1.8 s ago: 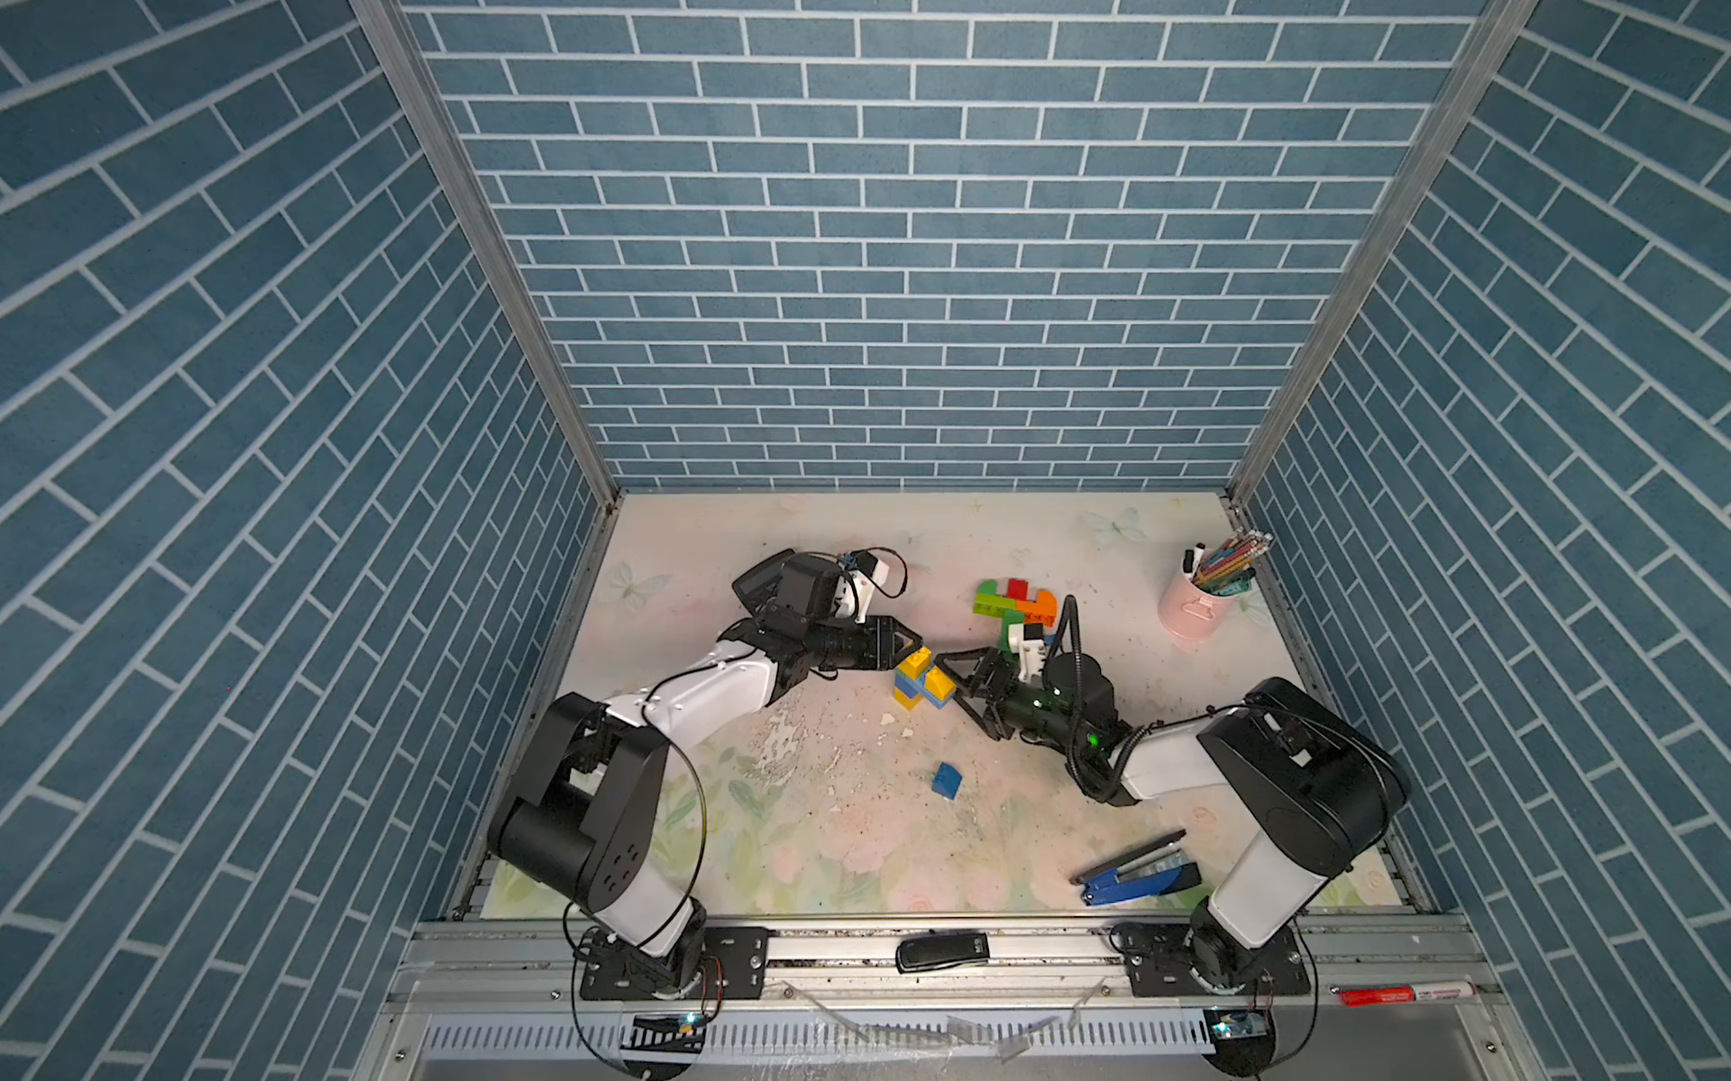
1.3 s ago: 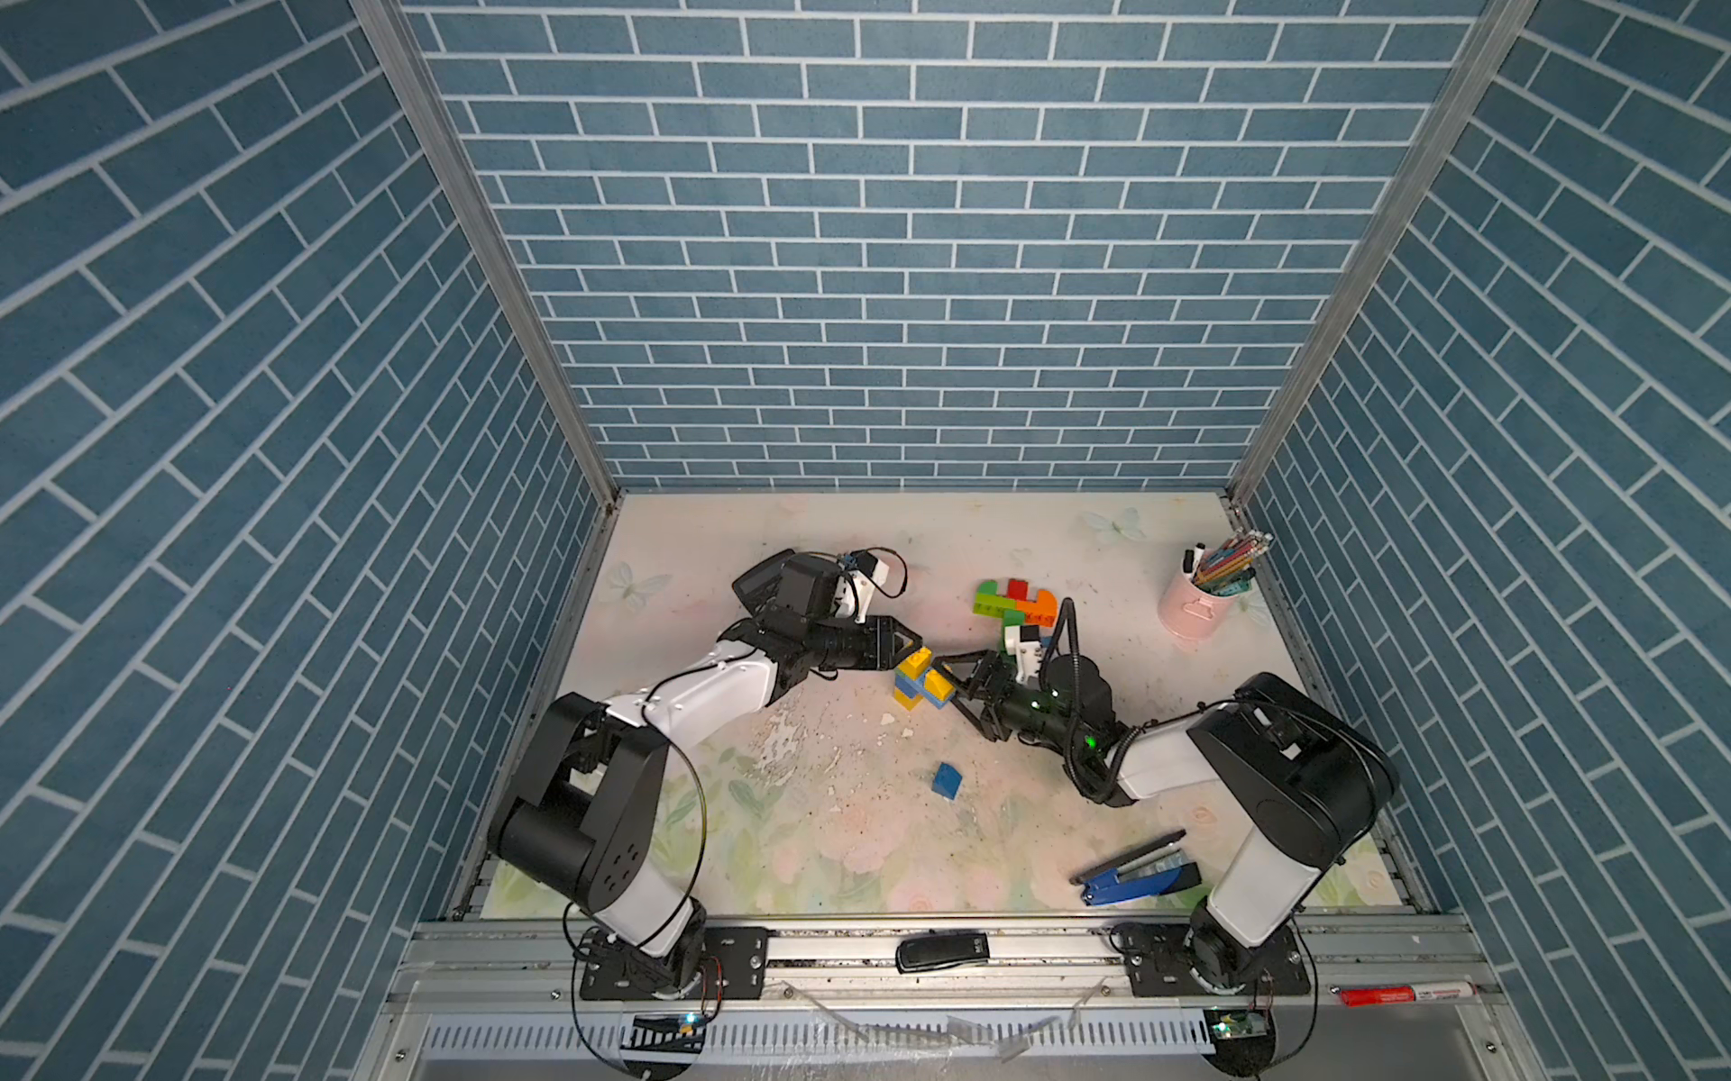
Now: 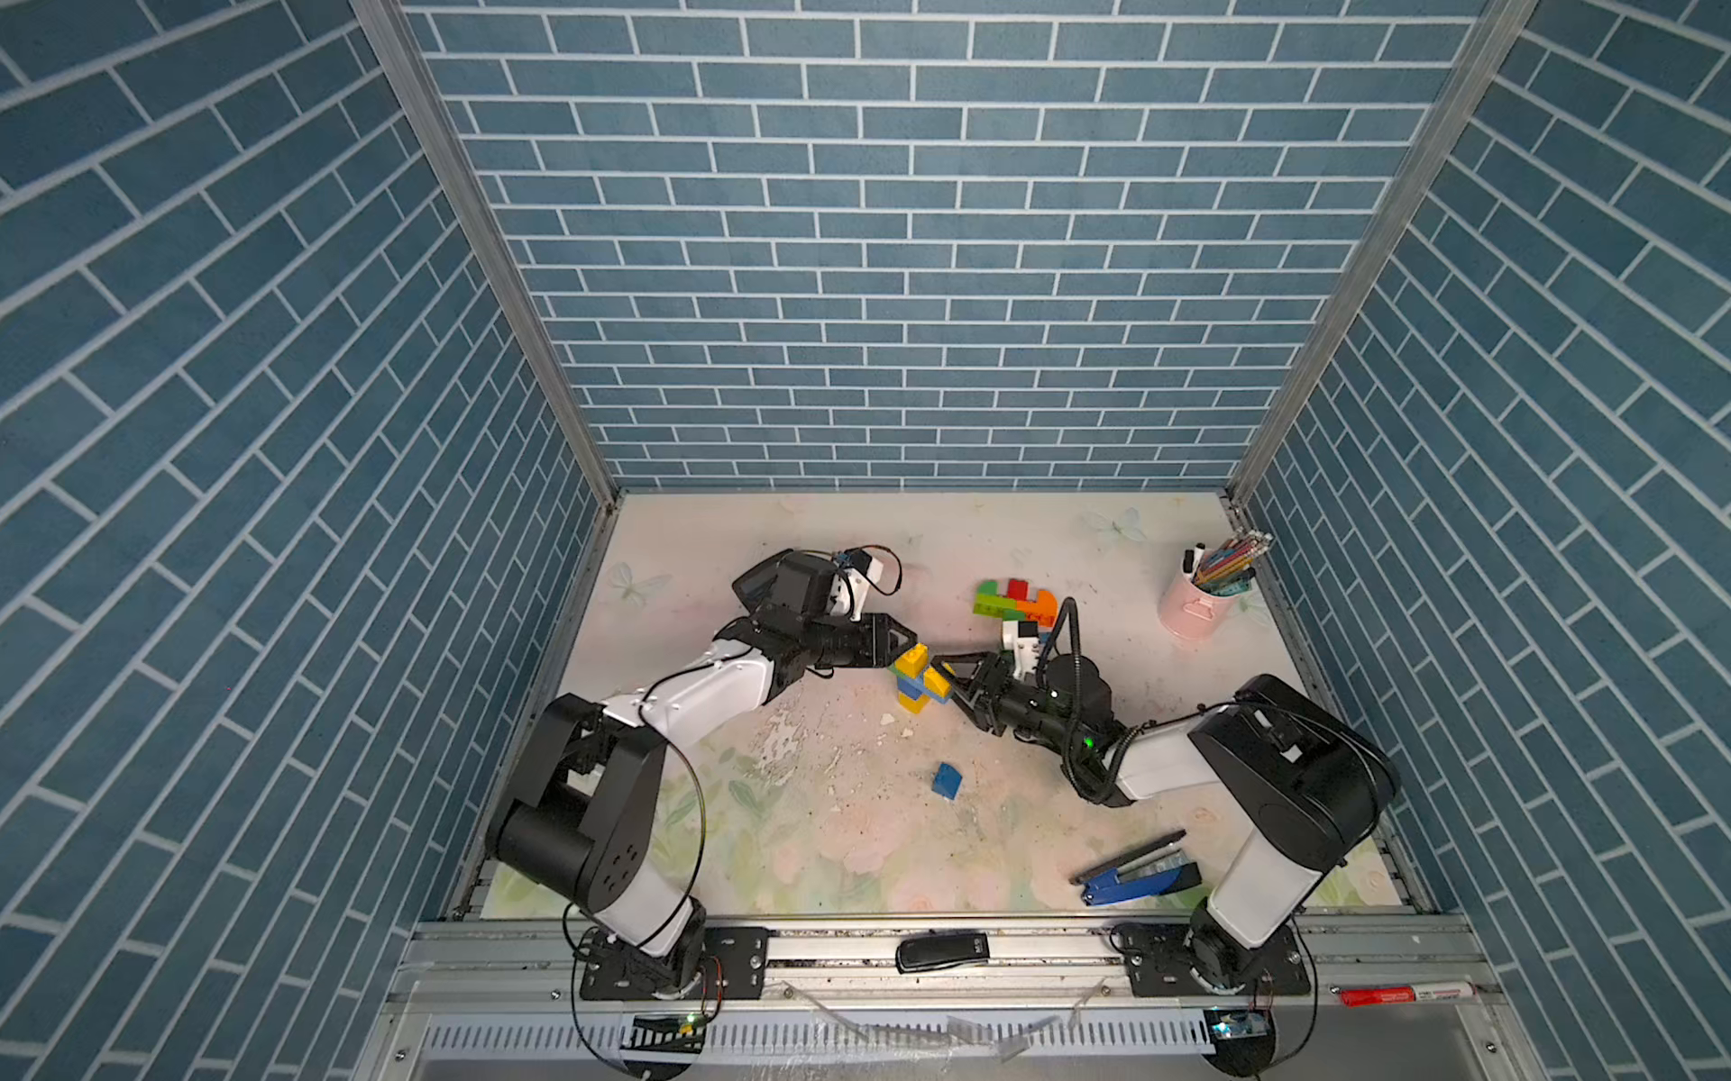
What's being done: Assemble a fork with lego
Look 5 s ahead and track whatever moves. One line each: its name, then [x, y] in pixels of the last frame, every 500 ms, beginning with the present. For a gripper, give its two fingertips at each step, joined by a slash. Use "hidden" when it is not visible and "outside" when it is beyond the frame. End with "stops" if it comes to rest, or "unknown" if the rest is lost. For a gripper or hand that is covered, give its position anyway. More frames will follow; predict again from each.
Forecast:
small blue lego brick: [947, 778] [947, 778] [947, 778] [947, 778] [947, 778] [946, 778] [944, 778] [951, 754] [960, 724] [968, 695] [974, 662]
robot's right gripper: [936, 661]/[943, 680] [937, 661]/[945, 680] [944, 645]/[964, 674] [959, 675]/[1002, 659] [939, 798]/[964, 756] [933, 803]/[954, 765] [933, 791]/[946, 770] [926, 741]/[940, 723] [939, 713]/[955, 698] [957, 697]/[975, 686] [964, 664]/[983, 658]

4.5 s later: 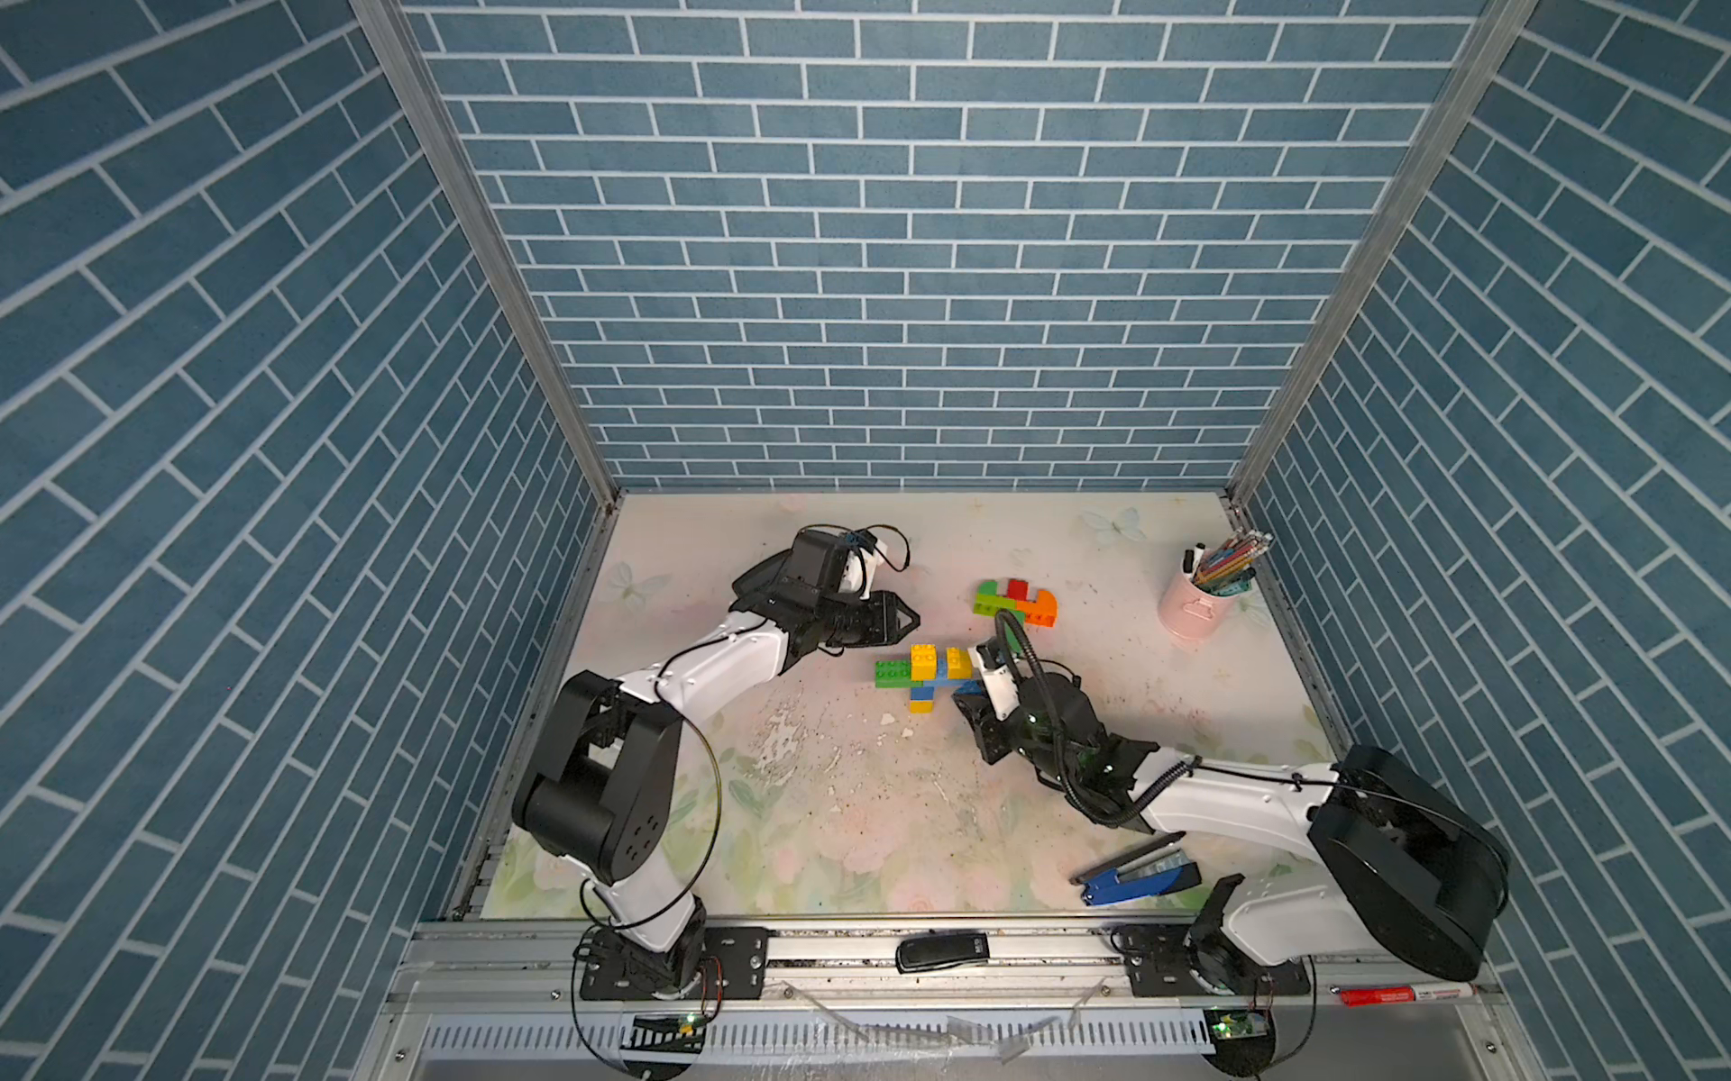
small blue lego brick: [968, 695] [974, 662] [966, 649] [957, 646] [998, 646] [1009, 668] [985, 688] [972, 694] [960, 692] stops
robot's left gripper: [901, 621]/[918, 619] [875, 642]/[894, 639] [877, 673]/[895, 670] [896, 696]/[914, 693] [892, 694]/[910, 693] [896, 638]/[915, 638] [921, 631]/[939, 633] [929, 637]/[947, 639] stops
robot's right gripper: [957, 697]/[975, 686] [964, 664]/[983, 657] [955, 645]/[973, 639] [942, 646]/[957, 639] [987, 643]/[1006, 637] [998, 673]/[1017, 666] [978, 682]/[998, 676] [965, 694]/[985, 688] [947, 689]/[967, 682] stops

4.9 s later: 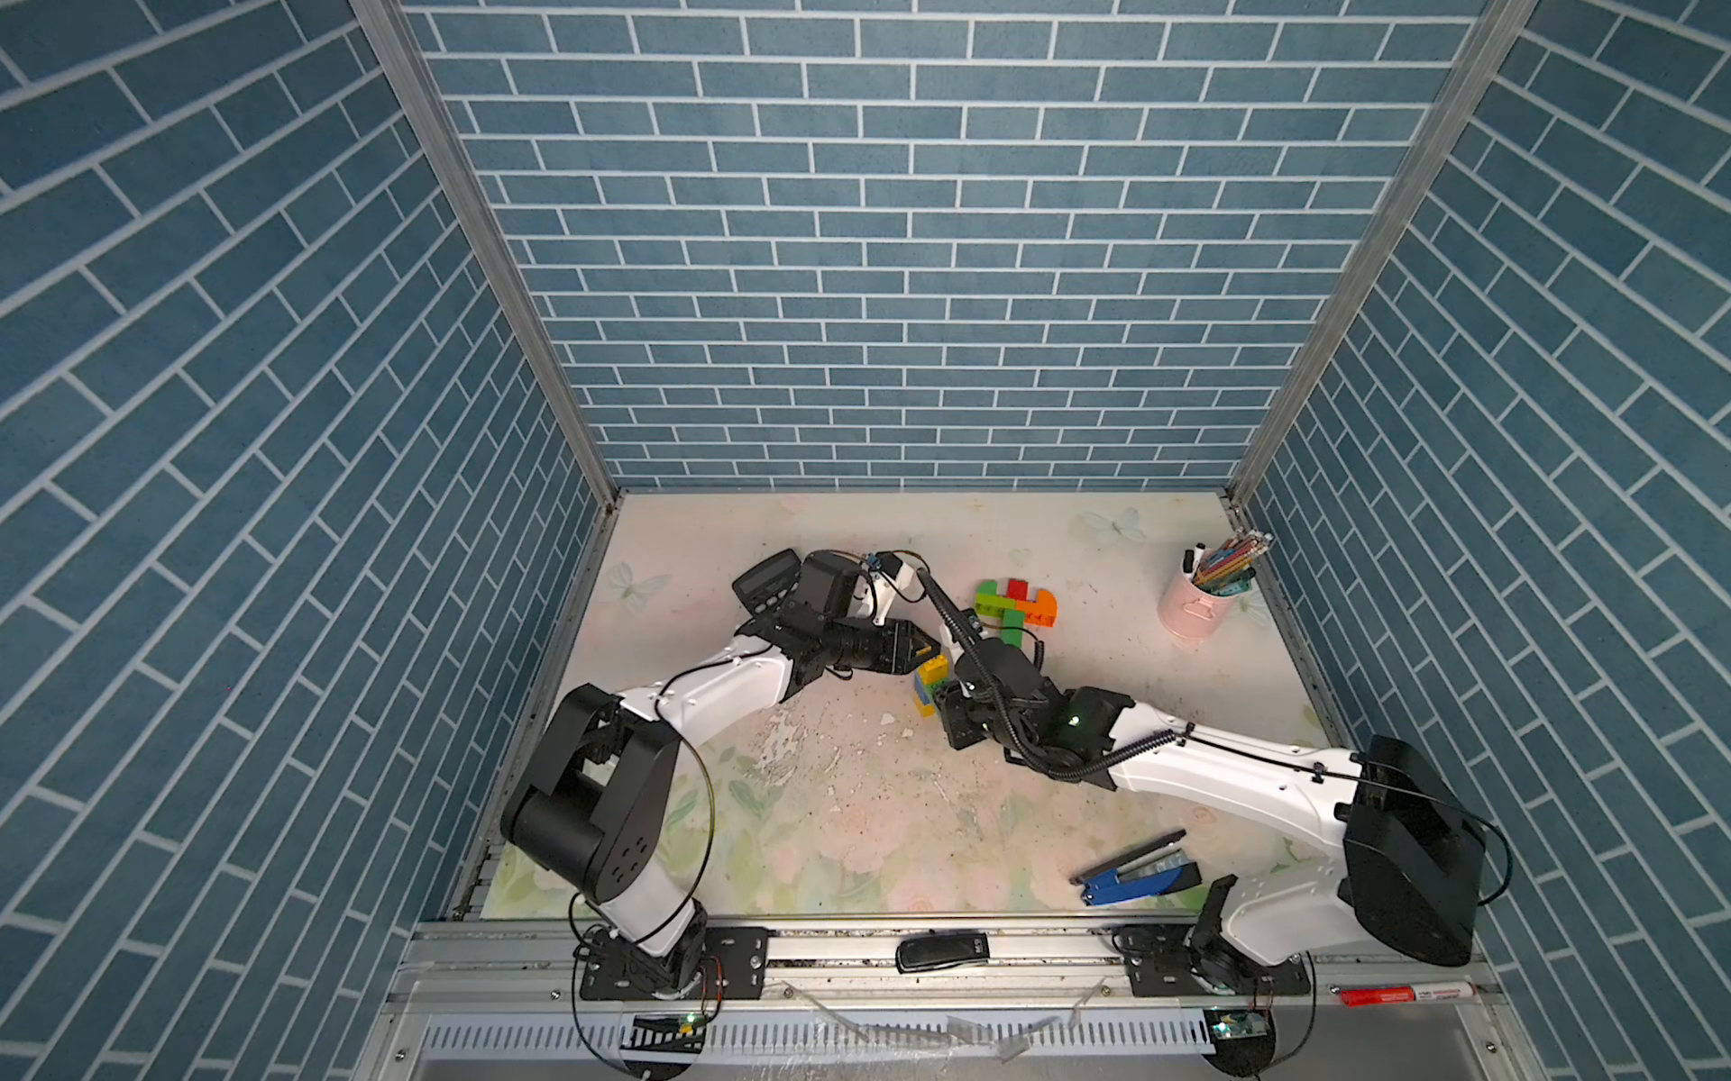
robot's right gripper: [935, 697]/[955, 689] [935, 695]/[955, 686] [925, 701]/[970, 681] [952, 673]/[994, 674] [925, 684]/[956, 661] [921, 703]/[946, 674] [927, 699]/[942, 682] [932, 694]/[946, 679] [943, 699]/[962, 687] stops

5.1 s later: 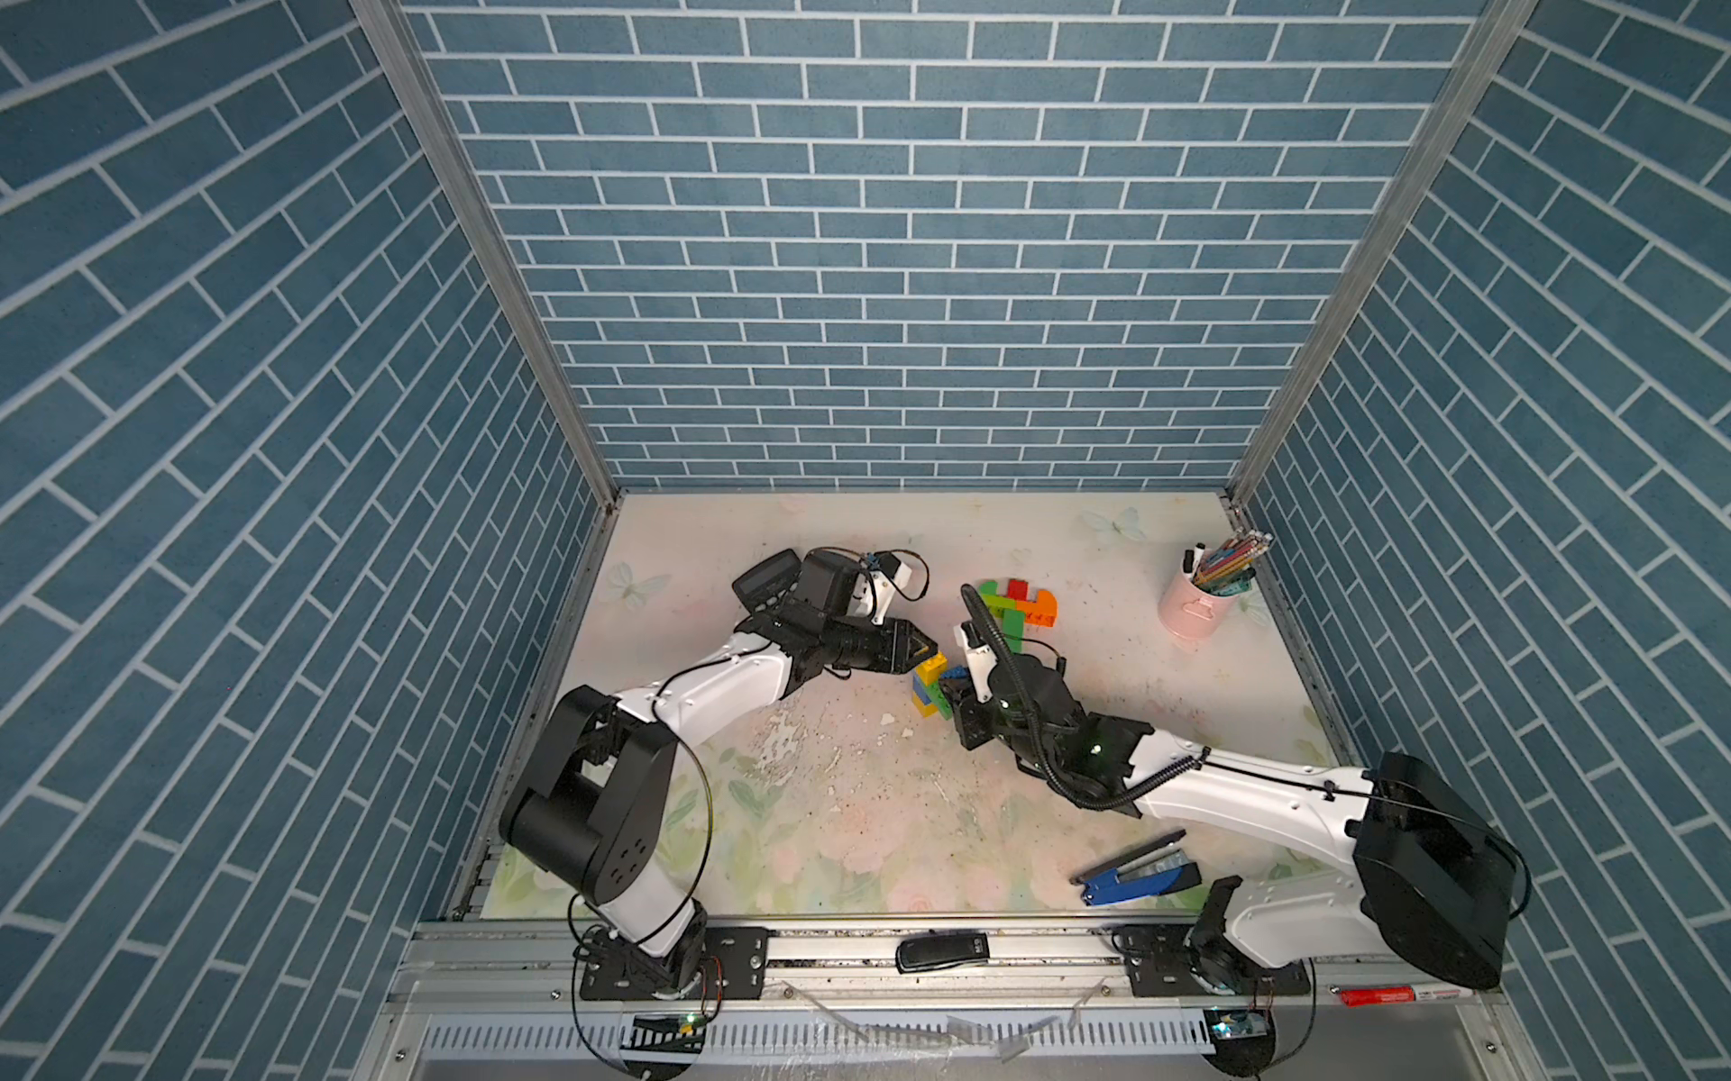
robot's right gripper: [941, 684]/[961, 675] [941, 694]/[960, 684] [939, 696]/[958, 686] [940, 693]/[959, 683] [941, 696]/[960, 686] [940, 703]/[963, 691] [944, 697]/[971, 684] [980, 646]/[1006, 643] [951, 660]/[974, 655] [941, 687]/[970, 677] [938, 687]/[964, 677]

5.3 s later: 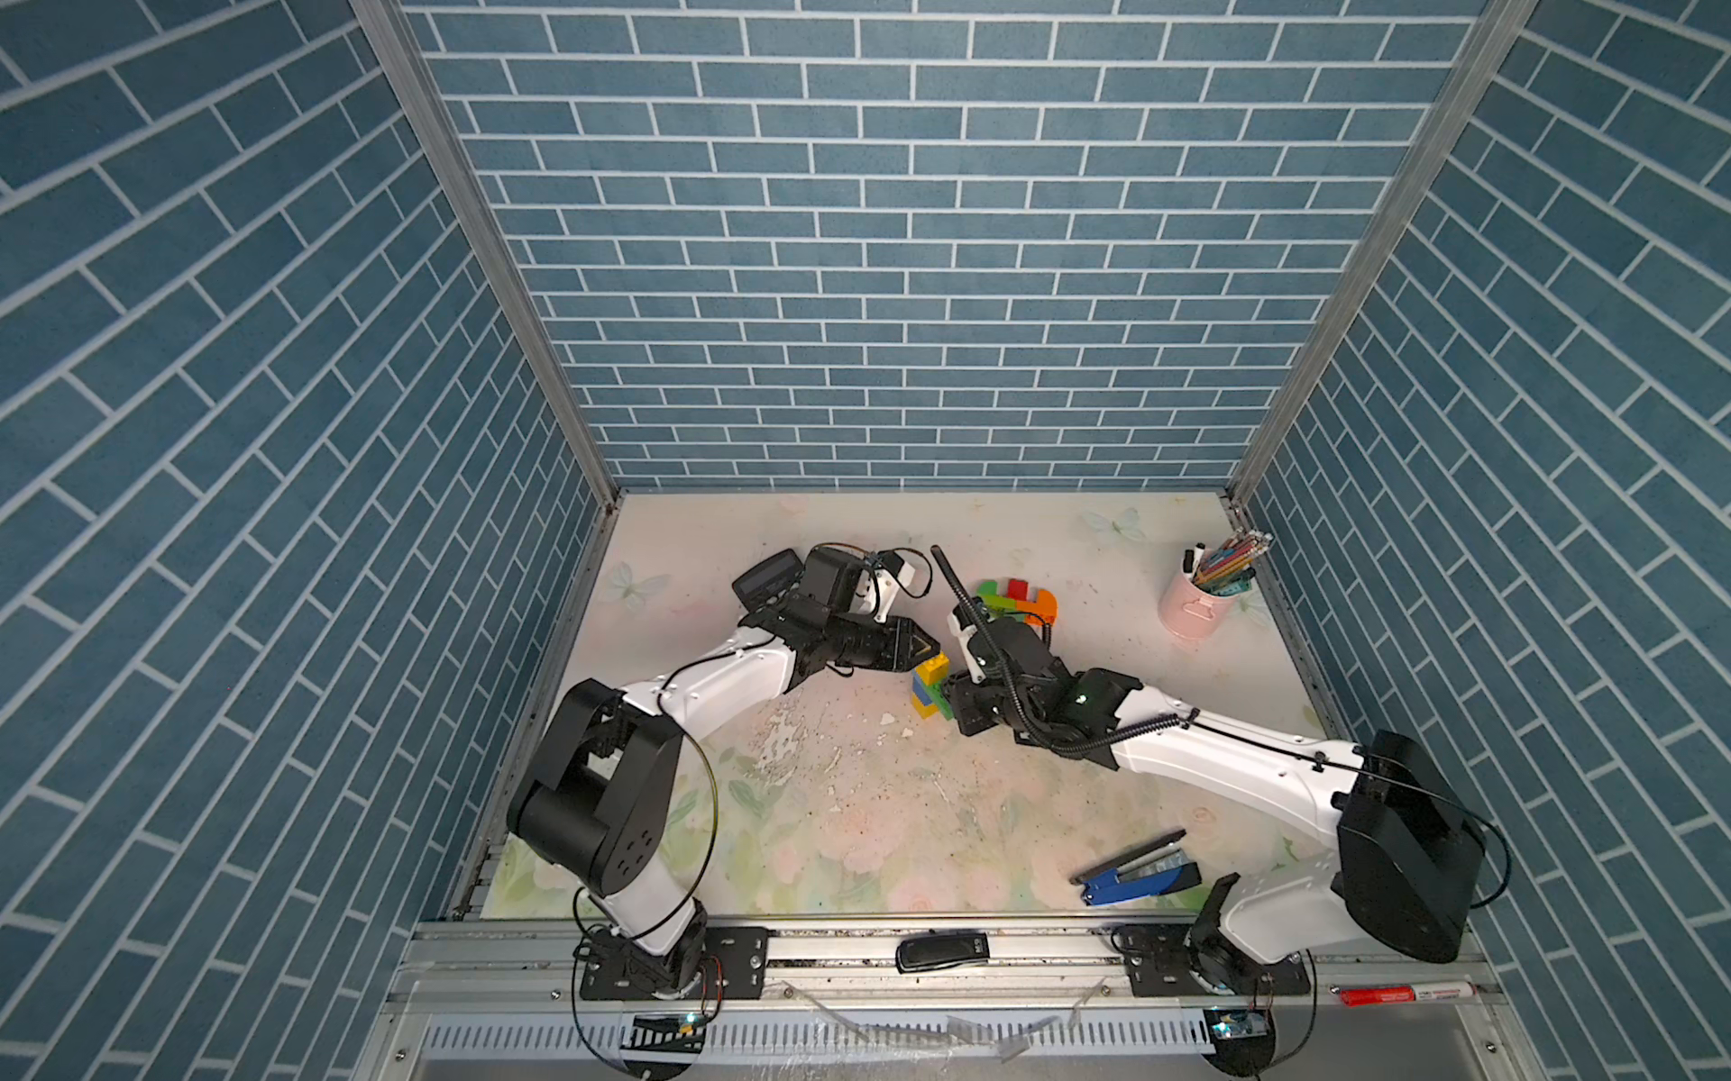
robot's right gripper: [943, 689]/[963, 682] [937, 692]/[956, 681] [940, 698]/[960, 687] [937, 696]/[957, 685] [931, 714]/[970, 691] [936, 679]/[993, 659] [955, 666]/[983, 685] [948, 663]/[961, 691] [942, 679]/[950, 706] [944, 680]/[948, 699] [948, 679]/[957, 713]

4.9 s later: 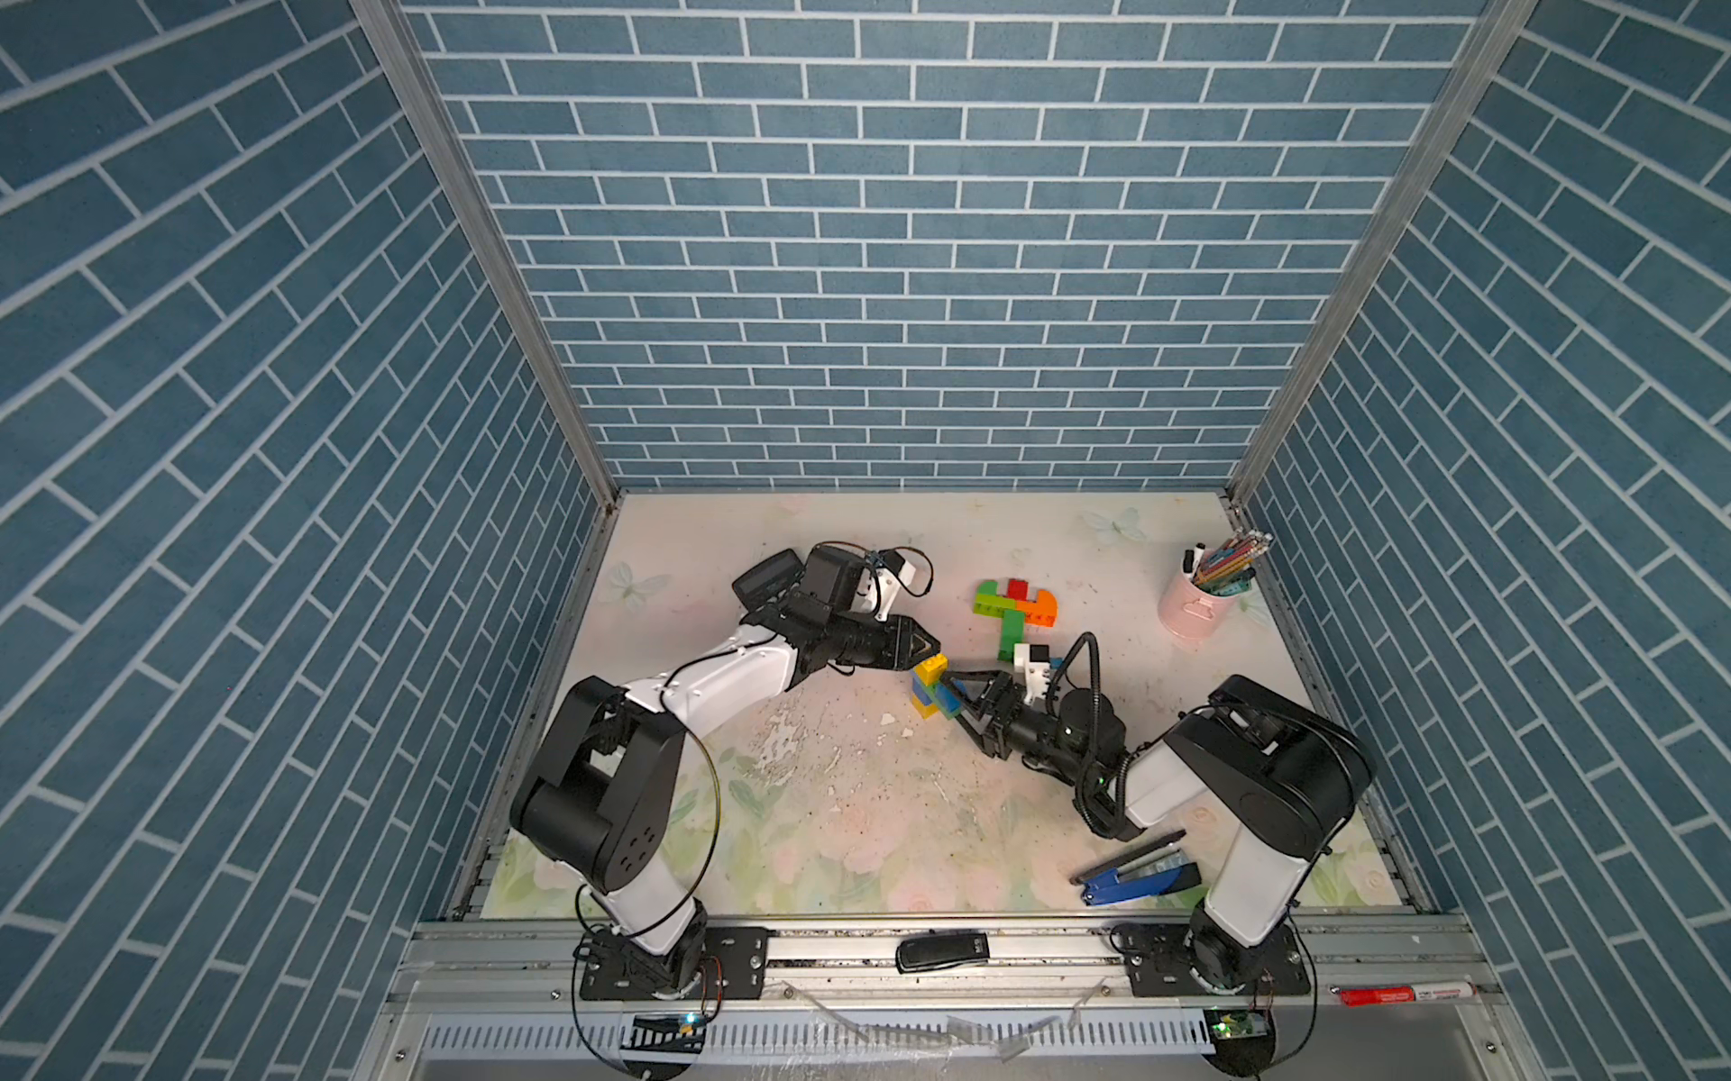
robot's left gripper: [926, 648]/[938, 649] [928, 646]/[941, 646] [930, 618]/[946, 618] [852, 667]/[870, 665] [854, 694]/[873, 692] [851, 724]/[888, 724] [861, 731]/[898, 733] [889, 741]/[914, 743] [900, 753]/[907, 753] stops
robot's right gripper: [945, 676]/[950, 703] [962, 659]/[999, 669] [939, 675]/[988, 659] [916, 672]/[949, 659] [923, 665]/[942, 658] [939, 645]/[947, 645] [928, 657]/[934, 658] [925, 657]/[932, 659] [926, 665]/[933, 667] [928, 669]/[935, 670] [922, 644]/[952, 642]

